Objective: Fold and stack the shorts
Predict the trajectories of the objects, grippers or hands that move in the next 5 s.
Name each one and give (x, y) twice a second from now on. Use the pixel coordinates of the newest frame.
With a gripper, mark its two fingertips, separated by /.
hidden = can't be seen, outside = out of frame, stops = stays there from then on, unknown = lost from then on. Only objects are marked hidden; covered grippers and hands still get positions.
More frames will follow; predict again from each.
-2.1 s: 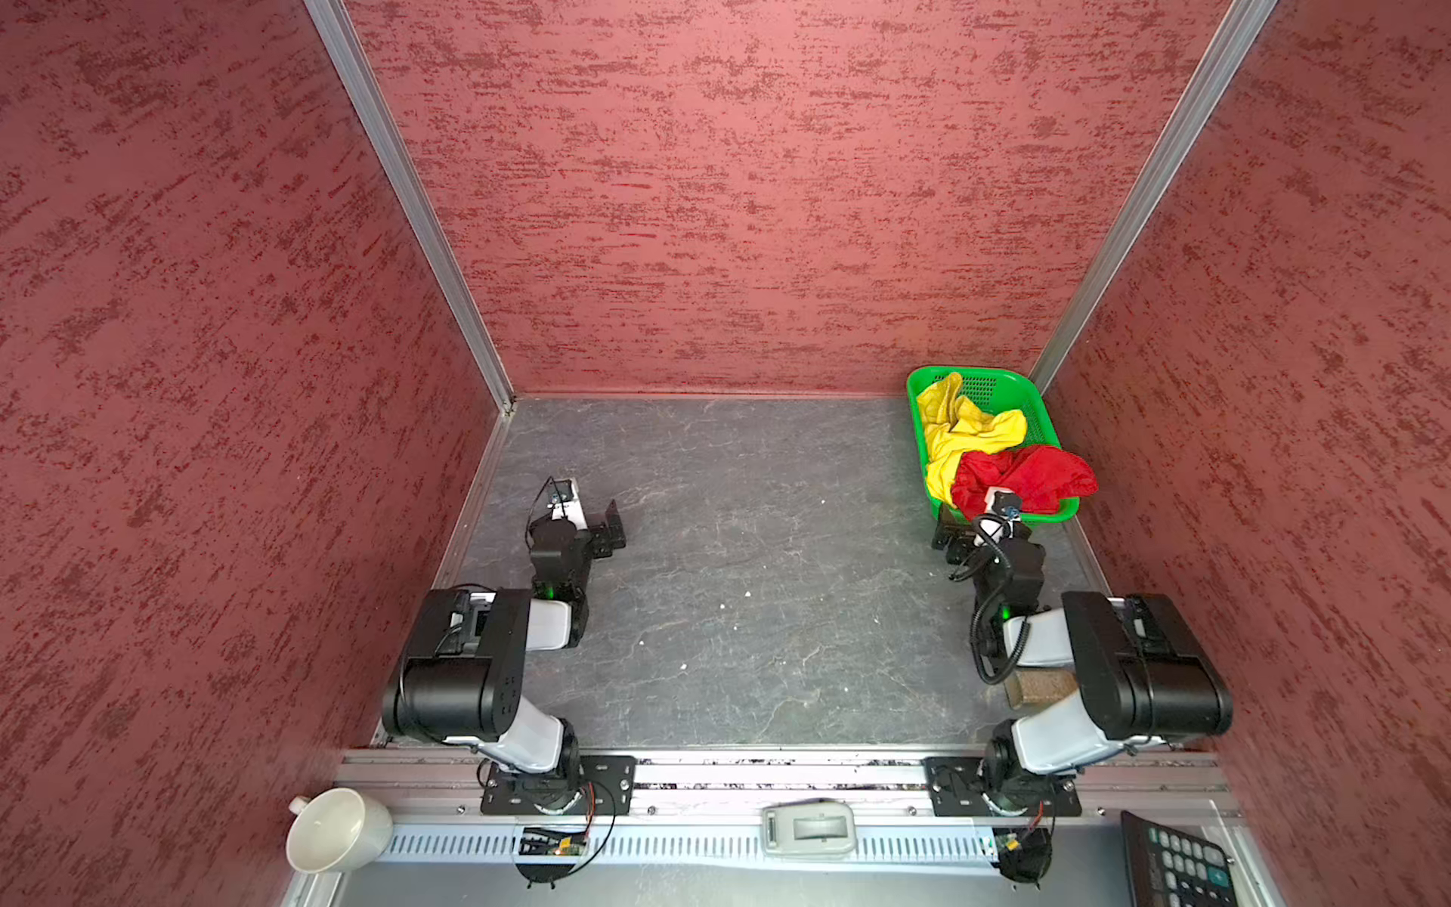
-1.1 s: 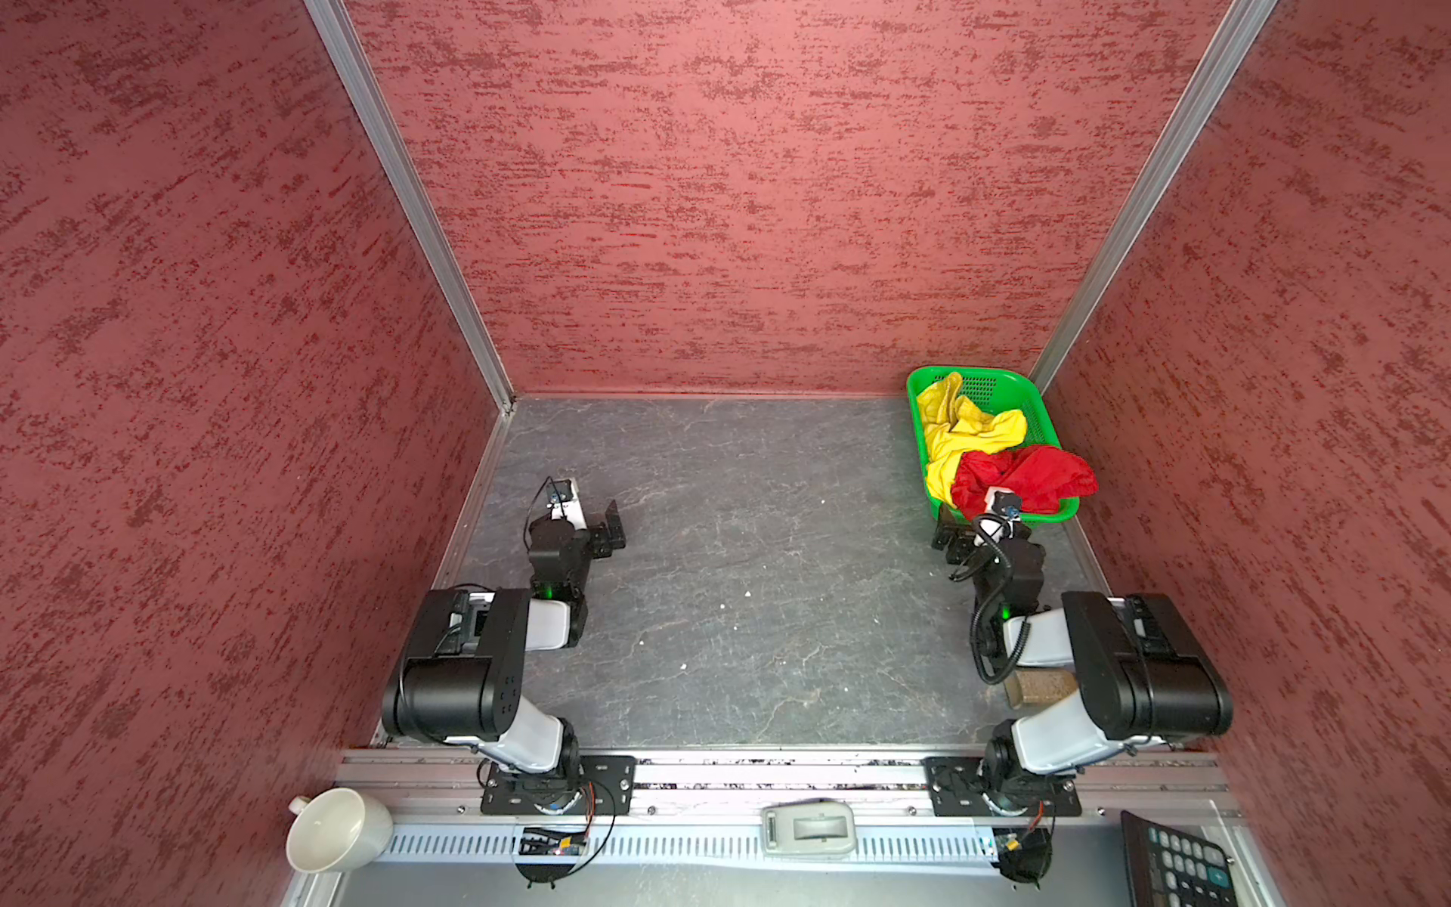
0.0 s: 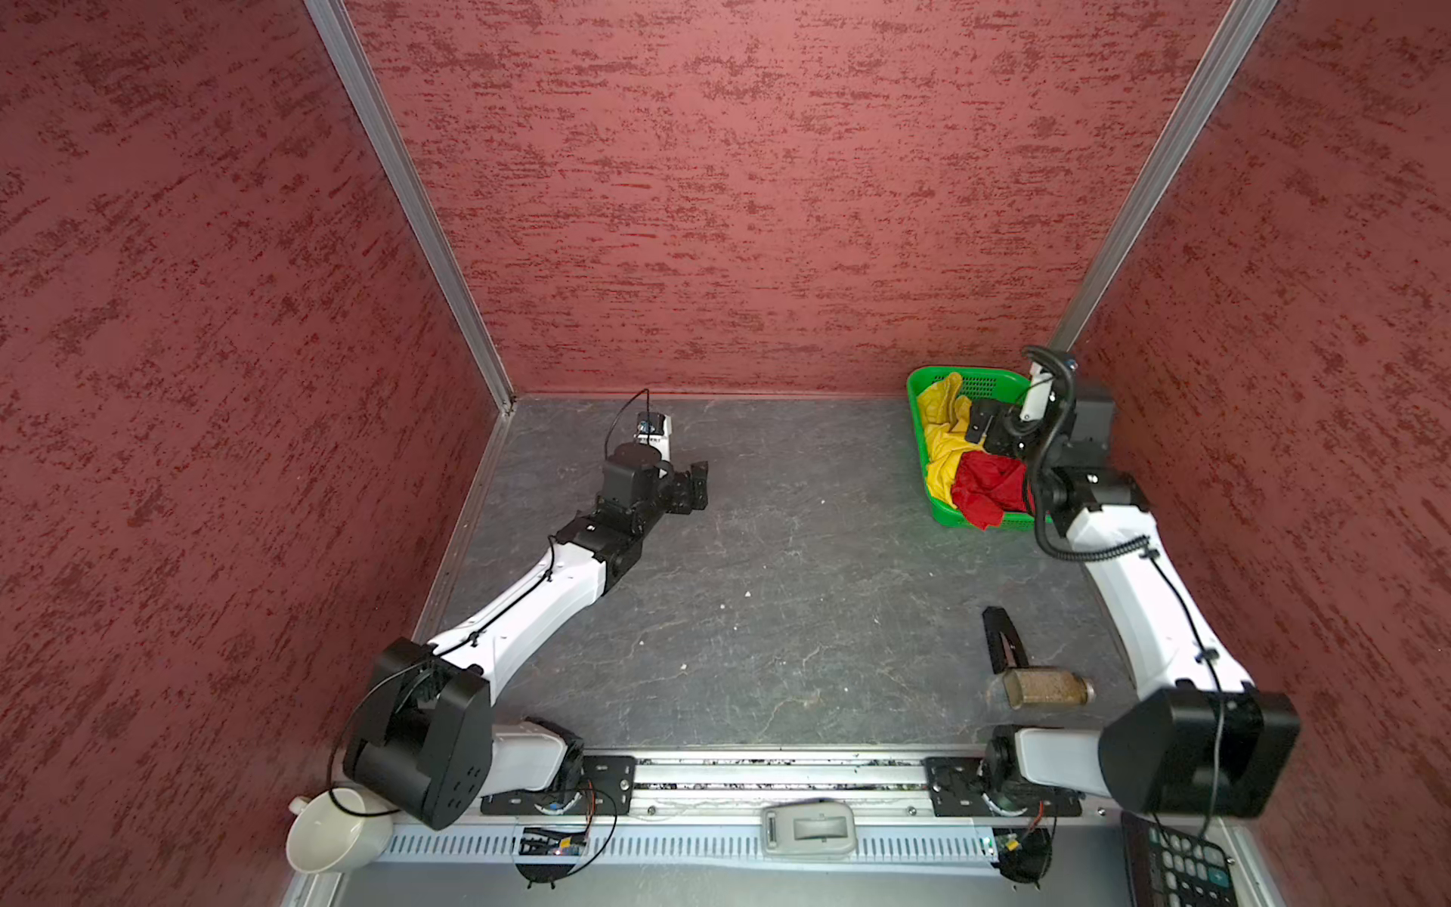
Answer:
yellow shorts: (961, 433) (961, 433) (961, 433) (962, 427) (986, 383) (1006, 309) (975, 258) (862, 379) (856, 501) (844, 528) (848, 549)
robot's left gripper: (655, 462)/(705, 466) (663, 468)/(712, 471) (669, 475)/(716, 479) (669, 472)/(717, 476) (666, 464)/(715, 467) (664, 446)/(714, 449) (649, 423)/(702, 426) (645, 421)/(700, 433) (690, 485)/(730, 521) (721, 499)/(750, 540) (758, 483)/(775, 524)
robot's right gripper: (978, 406)/(1037, 419) (987, 406)/(1041, 421) (998, 410)/(1042, 435) (999, 409)/(999, 410) (1028, 307)/(1028, 307) (1049, 213)/(1050, 213) (1030, 142)/(1030, 142) (928, 190)/(929, 189) (832, 407)/(833, 407) (833, 408)/(833, 408) (835, 431)/(835, 431)

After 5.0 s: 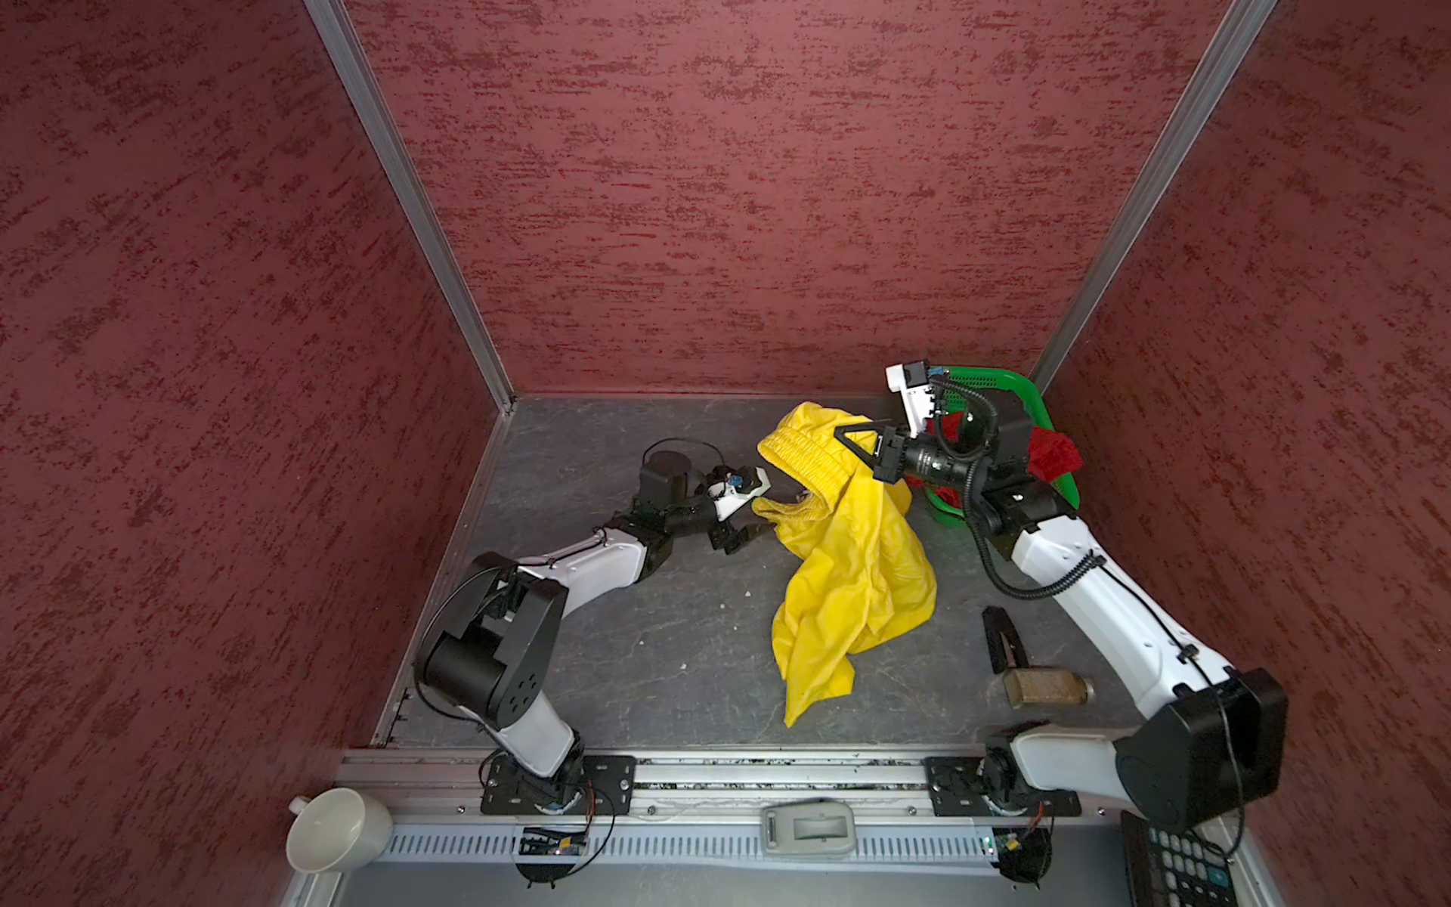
yellow shorts: (848, 549) (855, 551) (823, 528) (727, 521) (704, 535) (720, 553) (734, 569) (734, 569) (734, 569) (731, 570) (712, 575)
robot's left gripper: (758, 483)/(775, 524) (793, 486)/(796, 498) (731, 464)/(731, 465) (614, 453)/(615, 454) (696, 532)/(696, 532) (770, 582)/(779, 594) (728, 534)/(760, 559) (689, 546)/(720, 572) (725, 520)/(760, 540) (713, 542)/(716, 543) (670, 506)/(671, 506)
robot's right gripper: (835, 431)/(835, 431) (838, 430)/(838, 430) (819, 406)/(819, 406) (714, 384)/(715, 384) (761, 457)/(779, 459) (833, 474)/(859, 480) (806, 546)/(828, 557) (789, 523)/(813, 534) (789, 525)/(822, 525) (798, 524)/(833, 519) (759, 505)/(793, 493)

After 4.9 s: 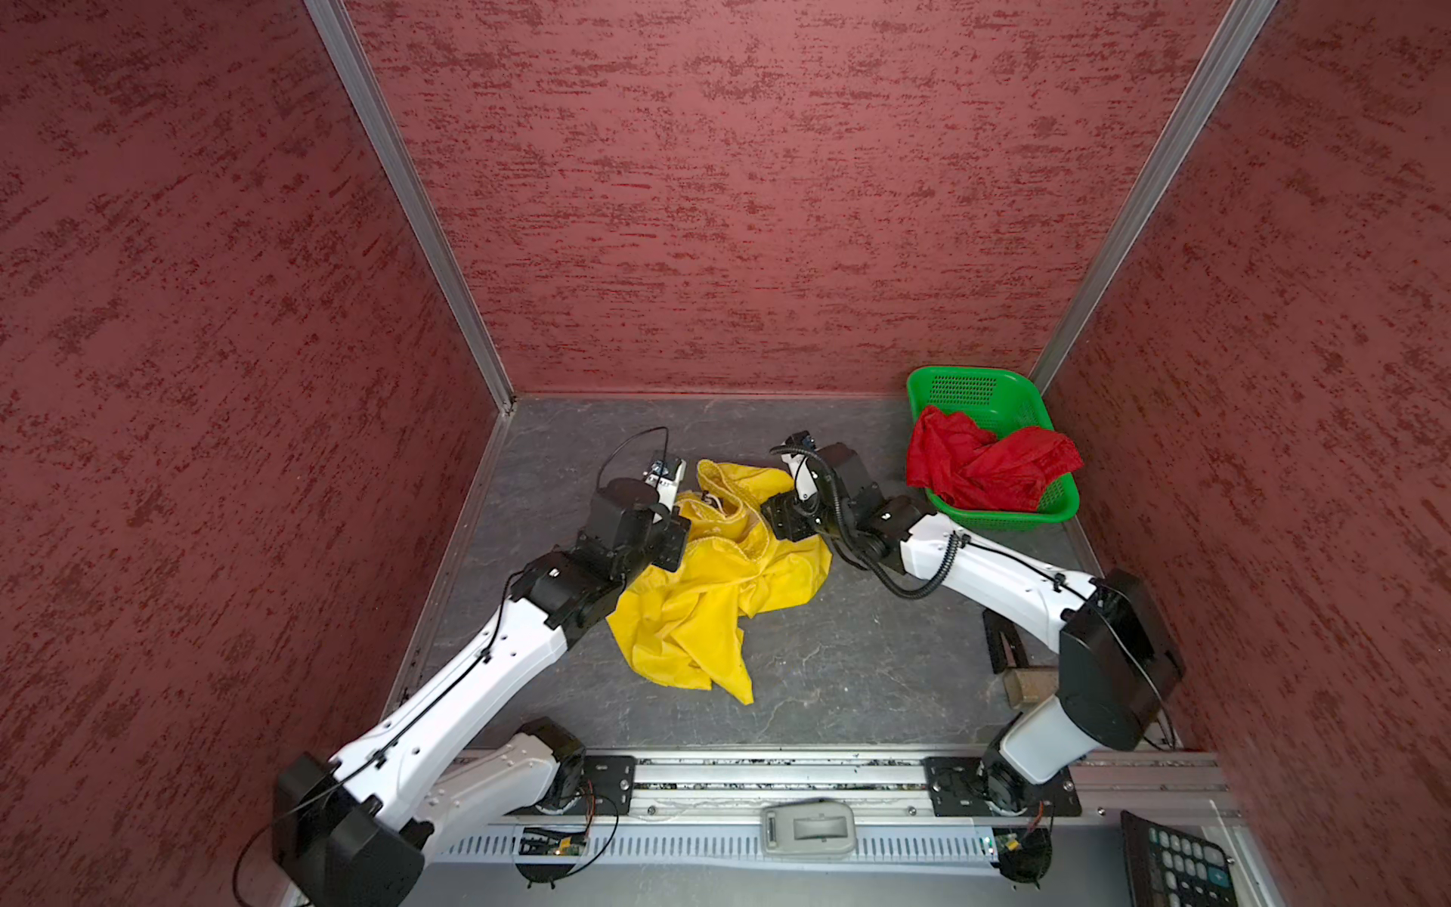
yellow shorts: (714, 574) (707, 585) (710, 599) (711, 599) (749, 531) (784, 461) (749, 441) (716, 417) (722, 500) (734, 530) (737, 533)
robot's left gripper: (676, 511)/(677, 512) (670, 526)/(671, 528) (679, 544)/(680, 545) (679, 543)/(680, 544) (666, 444)/(667, 444) (659, 434)/(660, 435) (635, 354)/(637, 354) (636, 388)/(637, 389) (722, 580)/(723, 581) (739, 600)/(773, 634) (707, 584)/(734, 588)
robot's right gripper: (763, 508)/(797, 496) (750, 484)/(781, 483) (699, 503)/(734, 491) (709, 514)/(726, 509) (843, 391)/(845, 392) (922, 362)/(924, 362) (831, 318)/(833, 319) (844, 323)/(846, 324) (861, 519)/(863, 519) (892, 496)/(918, 505) (852, 569)/(874, 581)

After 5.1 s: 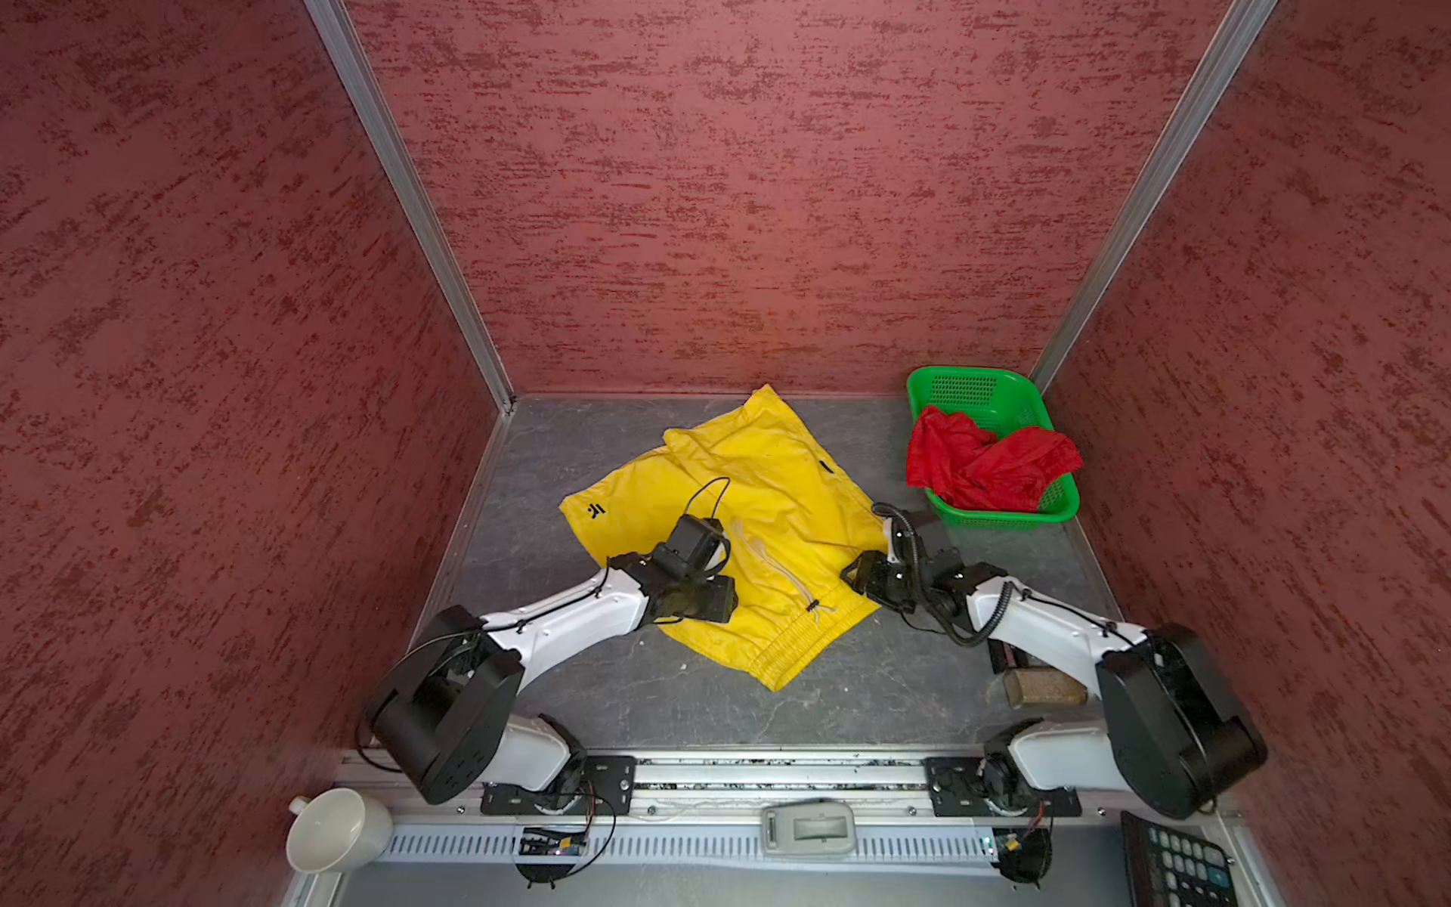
yellow shorts: (737, 533) (704, 545) (668, 565) (667, 569) (671, 574) (677, 578) (681, 578) (688, 574) (699, 564) (710, 541) (712, 526)
robot's left gripper: (712, 600)/(736, 604) (726, 644)/(745, 650) (751, 611)/(779, 628) (788, 634)/(803, 666) (810, 654)/(812, 658) (810, 641)/(811, 645) (787, 591)/(803, 619) (742, 499)/(765, 505) (760, 483)/(778, 484) (782, 465)/(802, 467) (711, 457)/(740, 454)
robot's right gripper: (841, 575)/(862, 586) (813, 546)/(831, 555) (810, 483)/(831, 492) (837, 571)/(857, 584) (837, 600)/(854, 620) (825, 609)/(840, 631) (825, 613)/(826, 614) (836, 611)/(837, 612) (835, 621)/(836, 623) (831, 609)/(833, 610) (826, 592)/(826, 593)

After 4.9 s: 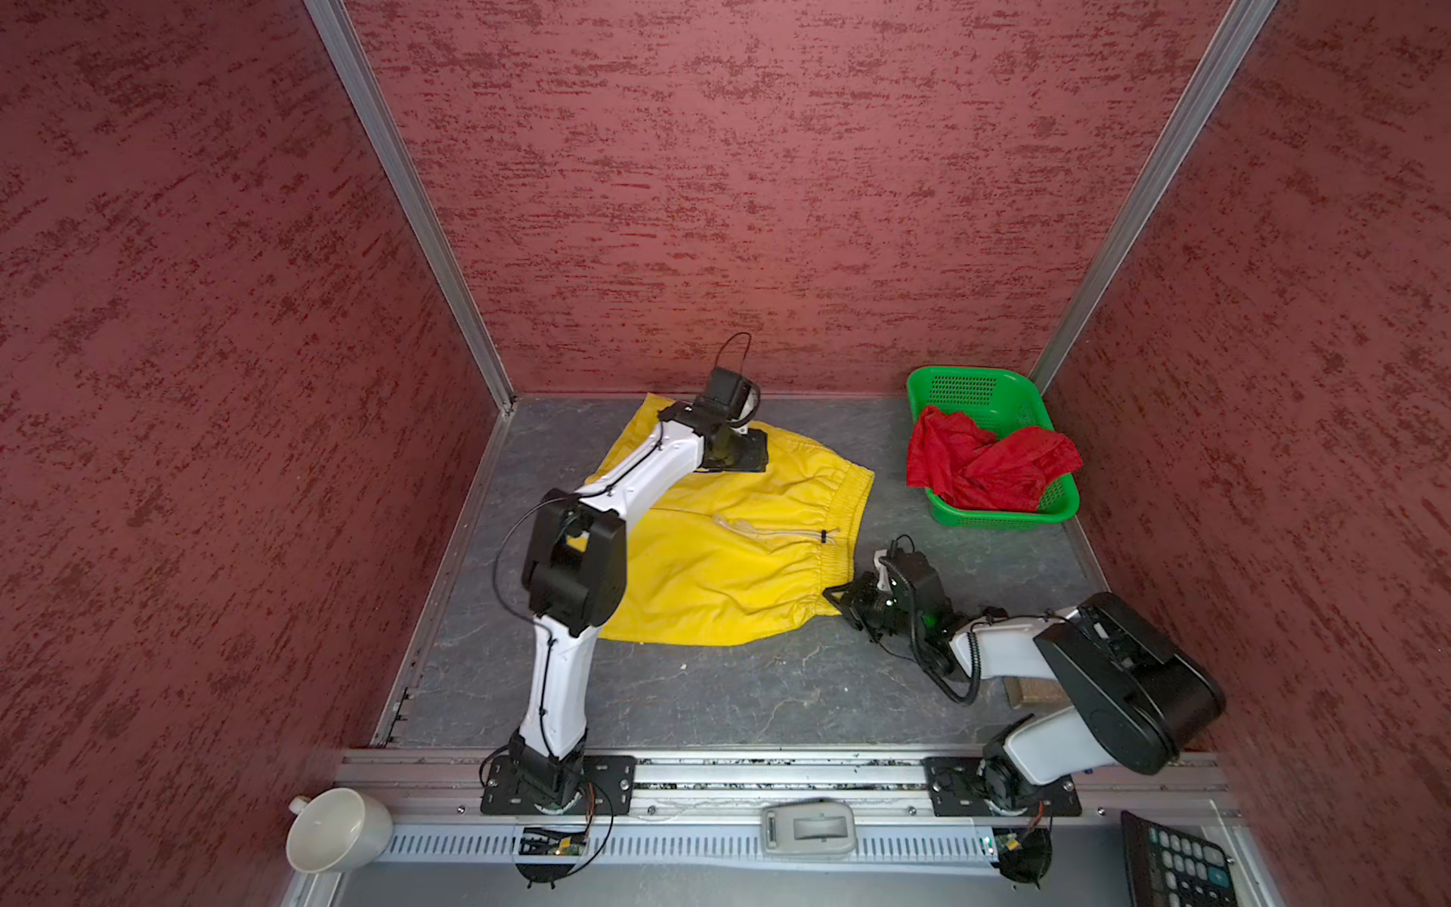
robot's left gripper: (737, 459)/(765, 460) (615, 568)/(642, 548) (549, 634)/(567, 603) (545, 633)/(563, 603) (555, 615)/(557, 613) (552, 615)/(553, 614) (552, 617)/(553, 616) (528, 612)/(528, 610) (497, 568)/(498, 566) (495, 543)/(497, 541) (535, 494)/(536, 493)
robot's right gripper: (825, 591)/(826, 593) (827, 590)/(828, 591) (828, 592)/(829, 594) (828, 592)/(829, 593) (831, 598)/(832, 600) (824, 616)/(832, 632) (826, 629)/(827, 631) (833, 621)/(834, 623) (847, 593)/(848, 595) (853, 592)/(855, 594) (864, 606)/(866, 608)

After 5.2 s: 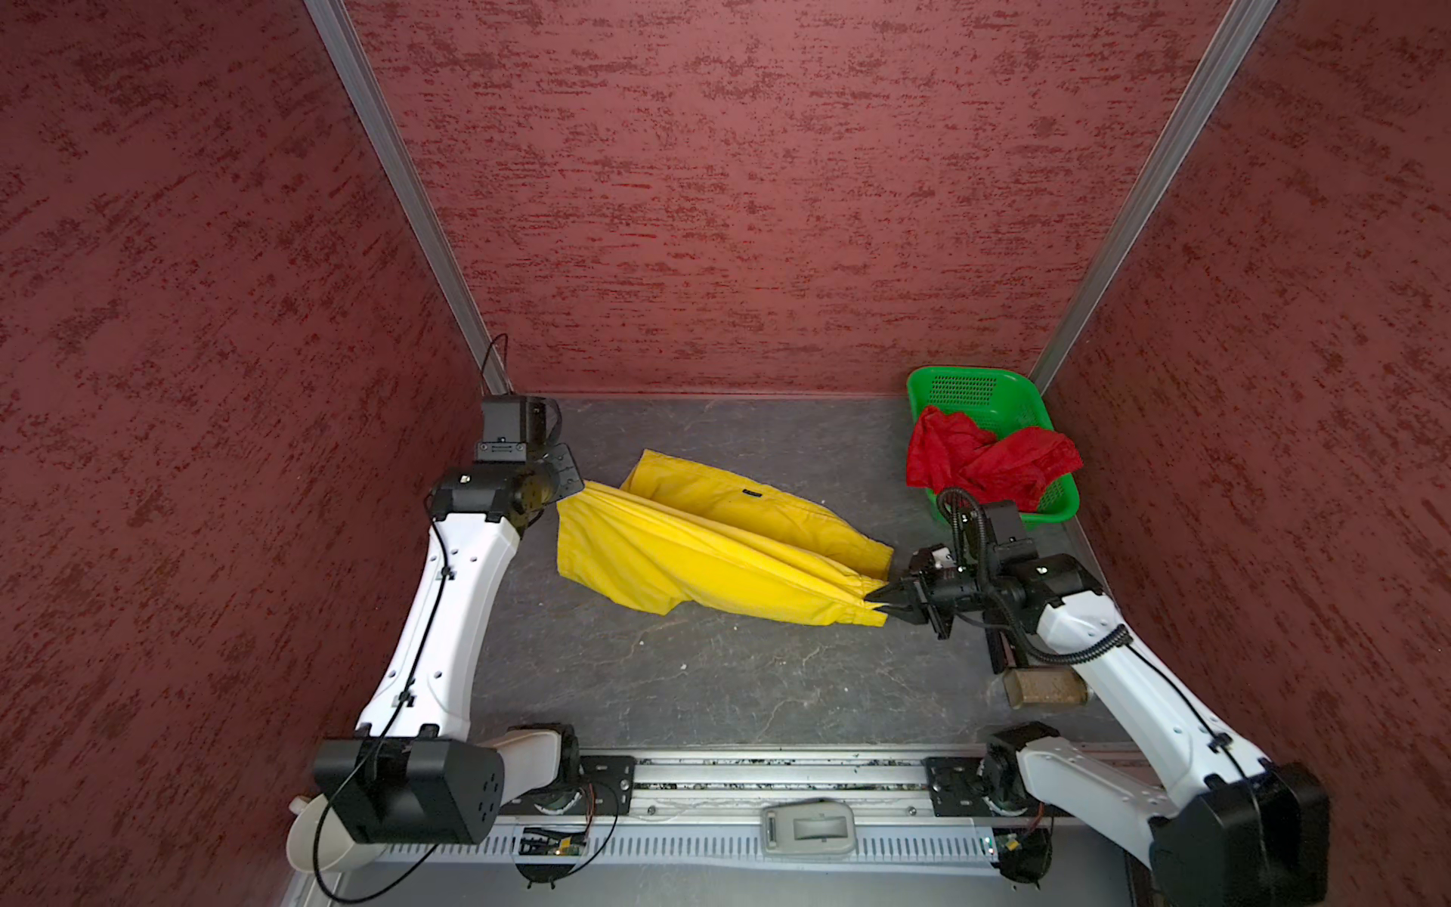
yellow shorts: (712, 544) (723, 533) (733, 523) (738, 522) (743, 523) (745, 524) (746, 524) (746, 524) (746, 522) (750, 545) (755, 574)
robot's left gripper: (549, 475)/(550, 474) (585, 434)/(586, 434) (592, 426)/(593, 426) (619, 417)/(620, 416) (638, 436)/(639, 436) (643, 451)/(646, 450) (633, 454)/(664, 442) (621, 435)/(648, 421) (655, 515)/(659, 513) (641, 549)/(641, 548) (597, 589)/(614, 570)
robot's right gripper: (868, 600)/(869, 603) (877, 579)/(878, 582) (880, 574)/(881, 576) (879, 563)/(880, 566) (877, 554)/(878, 557) (881, 541)/(883, 548) (895, 505)/(896, 527) (911, 480)/(918, 504) (831, 539)/(840, 547) (835, 565)/(845, 572) (847, 557)/(861, 564)

